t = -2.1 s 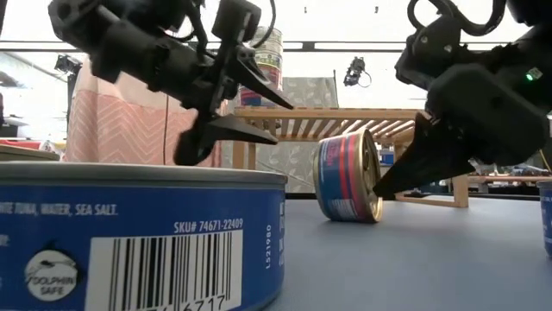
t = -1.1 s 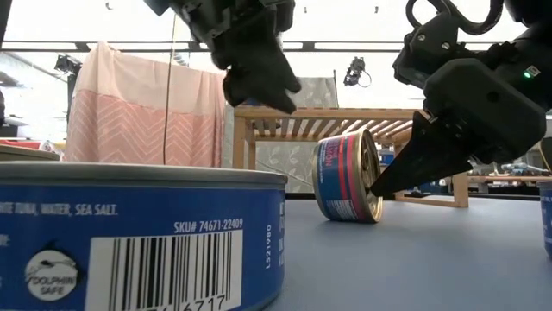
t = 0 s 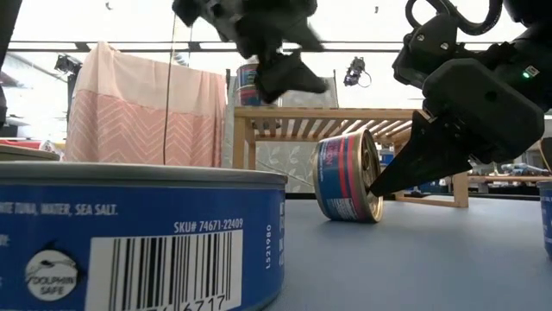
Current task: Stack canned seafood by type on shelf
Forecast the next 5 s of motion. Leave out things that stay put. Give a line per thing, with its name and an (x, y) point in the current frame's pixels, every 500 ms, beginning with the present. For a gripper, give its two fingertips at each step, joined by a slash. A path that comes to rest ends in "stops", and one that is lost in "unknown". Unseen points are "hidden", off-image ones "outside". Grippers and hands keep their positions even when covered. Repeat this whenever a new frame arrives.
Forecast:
blue and pink salmon can: (347, 176) (344, 176) (328, 177) (315, 178) stops
robot's left gripper: (323, 85)/(321, 44) (318, 86)/(312, 80) (290, 119)/(289, 109) (298, 118)/(301, 107) (307, 125)/(329, 106) (301, 107)/(284, 108) (314, 95)/(316, 92) (306, 132)/(332, 117) (308, 130)/(337, 112) (306, 159)/(338, 146) (303, 166)/(339, 148)
robot's right gripper: (373, 194)/(374, 193) (369, 191)/(369, 191) (337, 184)/(337, 184) (336, 191)/(336, 191) (340, 181)/(340, 181) (379, 176)/(379, 176) (398, 176)/(398, 177) (490, 194)/(489, 194) (502, 184)/(502, 185) (507, 182)/(507, 183) (499, 175)/(498, 175)

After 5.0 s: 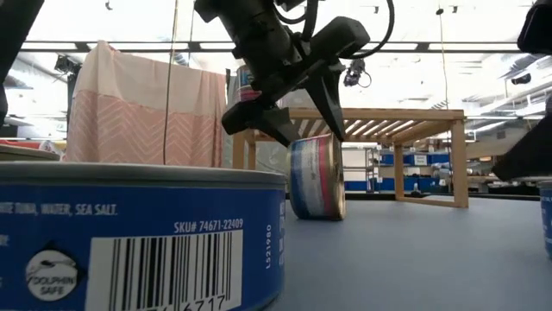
blue and pink salmon can: (316, 177) (273, 175) (255, 175) stops
robot's left gripper: (303, 166)/(339, 148) (275, 177)/(306, 166) (254, 78)/(263, 63) (222, 76)/(246, 69) (195, 120)/(221, 111) (299, 95)/(355, 56) (328, 74)/(385, 18) (357, 83)/(413, 24) (337, 73)/(394, 11) (270, 63)/(322, 39) (256, 102)/(315, 88)
robot's right gripper: (499, 175)/(498, 175) (417, 143)/(417, 144) (406, 145)/(406, 145) (411, 152)/(411, 152) (431, 163)/(430, 164) (472, 41)/(467, 45) (536, 22)/(529, 26) (462, 39)/(445, 44) (430, 48)/(413, 55) (442, 68)/(423, 72) (473, 100)/(446, 104)

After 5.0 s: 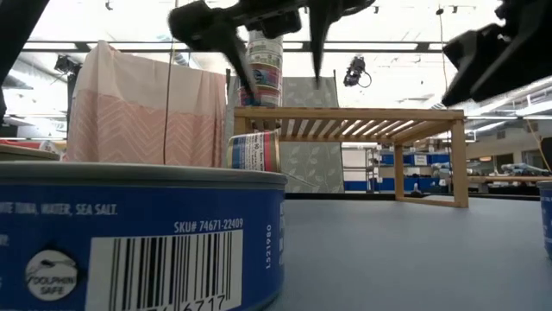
blue and pink salmon can: (255, 175) (255, 175) (271, 176) (274, 176) (287, 140) (298, 105) hidden hidden hidden hidden hidden
robot's left gripper: (256, 102)/(315, 88) (230, 123)/(291, 117) (239, 154)/(303, 151) (244, 158)/(305, 157) (255, 160)/(295, 160) (255, 29)/(290, 16) outside outside outside outside (230, 47)/(232, 27)
robot's right gripper: (473, 100)/(446, 104) (483, 102)/(453, 109) (477, 96)/(448, 104) (471, 95)/(444, 103) (471, 94)/(444, 103) (467, 53)/(442, 69) (454, 27)/(433, 48) outside/(407, 18) outside/(396, 21) (391, 13)/(384, 30) (368, 28)/(368, 44)

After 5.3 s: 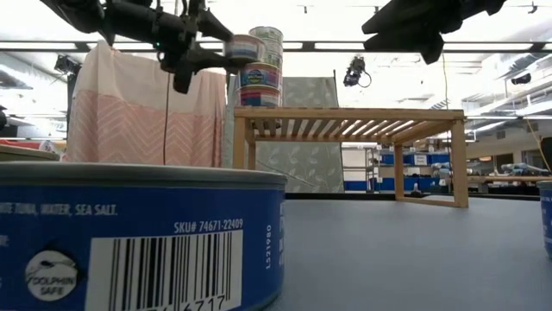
blue and pink salmon can: (245, 54) (251, 43) (257, 45) (260, 51) (260, 56) (260, 57) (260, 57) hidden hidden (260, 57) (260, 57)
teal skipjack tuna can: hidden hidden hidden hidden hidden hidden hidden hidden hidden (409, 206) (442, 207)
robot's left gripper: (237, 62)/(240, 43) (243, 54)/(245, 34) (244, 59)/(246, 24) (240, 58)/(243, 24) (237, 59)/(243, 21) outside outside outside/(14, 5) outside (53, 108)/(72, 40) (122, 59)/outside
robot's right gripper: (362, 33)/(364, 48) (360, 36)/(363, 51) (357, 27)/(360, 43) (355, 19)/(358, 37) (354, 17)/(357, 35) (346, 36)/(346, 54) (261, 24)/(265, 48) (127, 60)/(138, 84) (162, 215)/(177, 215) (356, 208)/(355, 200) (327, 43)/(326, 59)

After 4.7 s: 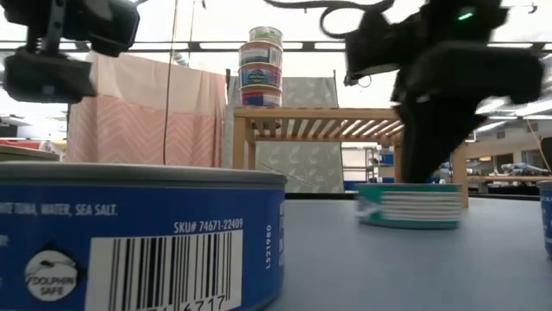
blue and pink salmon can: (10, 176) (10, 176) (10, 176) (29, 174) (89, 166) (27, 177) (15, 179) (24, 179) (38, 178) stops
teal skipjack tuna can: (409, 206) (464, 208) stops
robot's left gripper: (89, 92)/(103, 19) (120, 45)/outside (126, 59)/outside (135, 63)/(145, 7) (144, 66)/(156, 14) (119, 97)/(132, 57) (61, 94)/(43, 77) (53, 114)/(11, 101) (85, 119)/(40, 115) (70, 152)/(10, 155) (52, 159)/(15, 161)
robot's right gripper: (419, 194)/(412, 187) outside/(231, 11) outside (6, 127)/(30, 143) (164, 198)/(173, 200) (231, 148)/(234, 150) (224, 108)/(228, 113) (219, 115)/(224, 120) (219, 115)/(224, 120) (220, 111)/(224, 116) (231, 113)/(236, 120)

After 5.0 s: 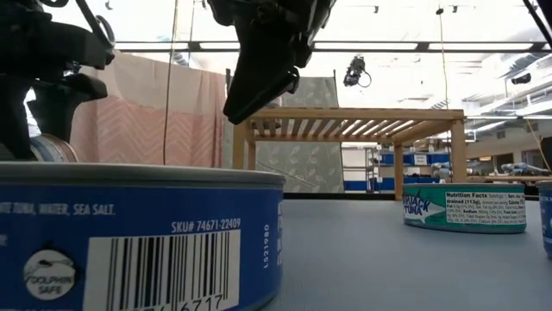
blue and pink salmon can: (40, 175) (112, 112) (184, 50) (247, 0) (261, 2) (246, 13) (255, 22) (254, 29) stops
robot's left gripper: (52, 159)/(15, 161) (95, 111)/(76, 109) outside outside outside outside/(249, 14) (255, 12)/(254, 29) (255, 14)/(255, 31) (254, 15)/(254, 33) (250, 18)/(250, 39) (255, 8)/(255, 24)
robot's right gripper: (231, 113)/(236, 120) (272, 92)/(274, 96) (338, 30)/(340, 32) (377, 25)/(379, 27) (391, 21)/(393, 22) (384, 32)/(386, 32) (382, 33)/(384, 34) (382, 33)/(384, 34) (381, 33)/(383, 34) (368, 24)/(371, 27) (365, 23)/(371, 27)

